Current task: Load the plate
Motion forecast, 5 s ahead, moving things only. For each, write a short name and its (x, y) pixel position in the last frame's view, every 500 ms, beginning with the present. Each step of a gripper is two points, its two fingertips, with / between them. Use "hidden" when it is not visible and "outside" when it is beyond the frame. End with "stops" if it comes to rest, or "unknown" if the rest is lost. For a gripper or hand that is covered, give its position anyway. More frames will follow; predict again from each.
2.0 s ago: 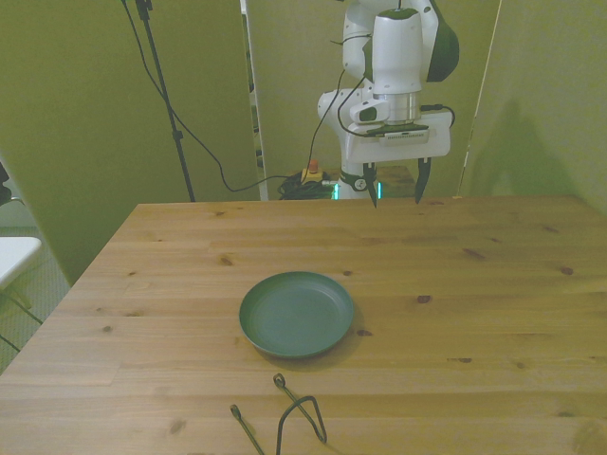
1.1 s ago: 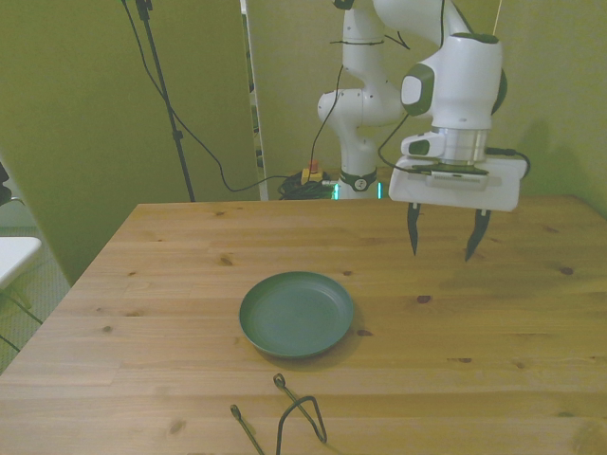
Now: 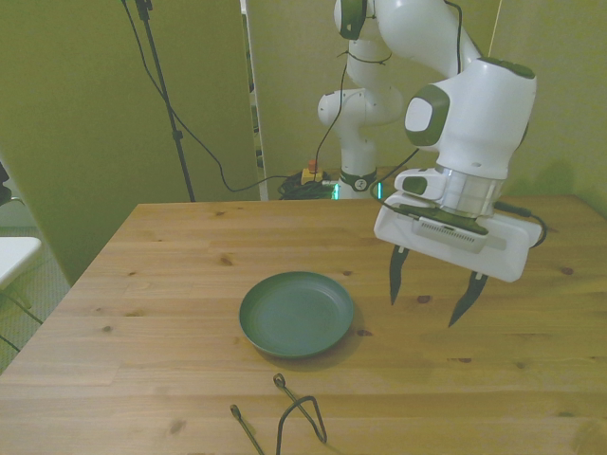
green plate: (297, 315) (297, 315) (297, 315) (297, 315) (297, 315) (297, 315) (304, 313) (321, 310) (335, 308) (352, 307) (376, 310)
robot gripper: (393, 305)/(449, 327) (362, 305)/(415, 326) (331, 304)/(381, 326) (315, 304)/(361, 325) (316, 305)/(363, 325) (319, 311)/(366, 330) (343, 313)/(382, 330) (369, 318)/(389, 327) (385, 322)/(391, 325) (401, 319)/(404, 320) (426, 309)/(429, 311)

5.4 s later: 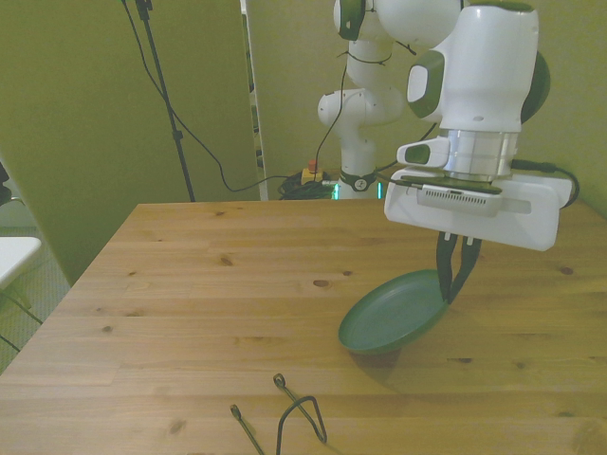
green plate: (395, 312) (423, 287) (407, 294) (391, 301) (365, 317) (333, 338) (302, 358) (283, 367) (266, 377) (257, 385) (255, 385)
robot gripper: (446, 301)/(450, 303) (477, 265)/(484, 268) (455, 267)/(462, 270) (433, 268)/(441, 271) (399, 282)/(407, 286) (356, 304)/(365, 309) (314, 327)/(322, 333) (291, 340)/(298, 345) (269, 353)/(274, 358) (258, 366)/(261, 372) (256, 366)/(259, 372)

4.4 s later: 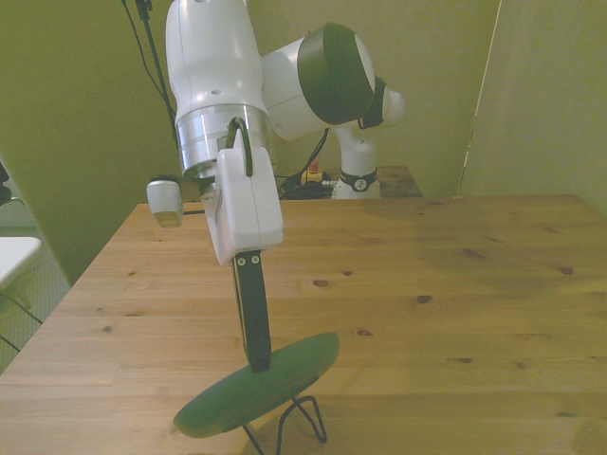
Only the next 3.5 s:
green plate: (257, 385) (255, 386) (256, 380) (248, 388) (243, 393) (251, 397) (266, 399) (271, 394)
robot gripper: (258, 365)/(261, 371) (256, 369)/(260, 375) (254, 355)/(258, 360) (246, 362)/(250, 368) (242, 368)/(246, 373) (242, 370)/(247, 376) (241, 370)/(250, 378) (239, 370)/(253, 379)

